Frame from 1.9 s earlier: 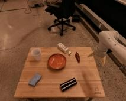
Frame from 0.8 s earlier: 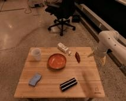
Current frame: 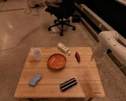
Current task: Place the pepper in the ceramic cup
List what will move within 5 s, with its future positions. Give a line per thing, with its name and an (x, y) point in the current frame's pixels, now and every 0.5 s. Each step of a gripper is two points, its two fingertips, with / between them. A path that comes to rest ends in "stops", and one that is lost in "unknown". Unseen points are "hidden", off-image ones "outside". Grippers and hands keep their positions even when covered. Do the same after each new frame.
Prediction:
robot's right gripper: (97, 63)/(89, 59) (97, 63)/(89, 59) (94, 62)/(86, 58) (94, 61)/(86, 58) (94, 61)/(86, 57) (92, 61)/(84, 57) (89, 60)/(81, 57) (88, 59)/(80, 56) (85, 58)/(78, 56) (86, 58)/(79, 55) (85, 57)/(78, 54)

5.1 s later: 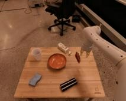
robot's right gripper: (86, 57)/(78, 55) (85, 57)/(78, 54) (84, 56)/(77, 53) (85, 55)/(78, 53) (84, 53)/(77, 51) (84, 54)/(77, 52) (83, 55)/(76, 53) (83, 53)/(76, 51) (83, 53)/(76, 51) (83, 53)/(76, 52) (81, 54)/(77, 53)

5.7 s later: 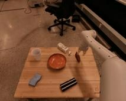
robot's right gripper: (82, 55)/(76, 53) (83, 55)/(77, 53) (83, 56)/(77, 54) (84, 57)/(78, 55) (83, 57)/(77, 56) (82, 58)/(76, 56) (82, 58)/(76, 56) (84, 57)/(73, 55) (83, 57)/(72, 55) (81, 58)/(73, 57) (79, 57)/(74, 57)

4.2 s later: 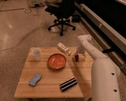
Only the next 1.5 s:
robot's right gripper: (83, 57)/(72, 56) (79, 58)/(74, 57) (78, 58)/(74, 57) (79, 56)/(74, 56)

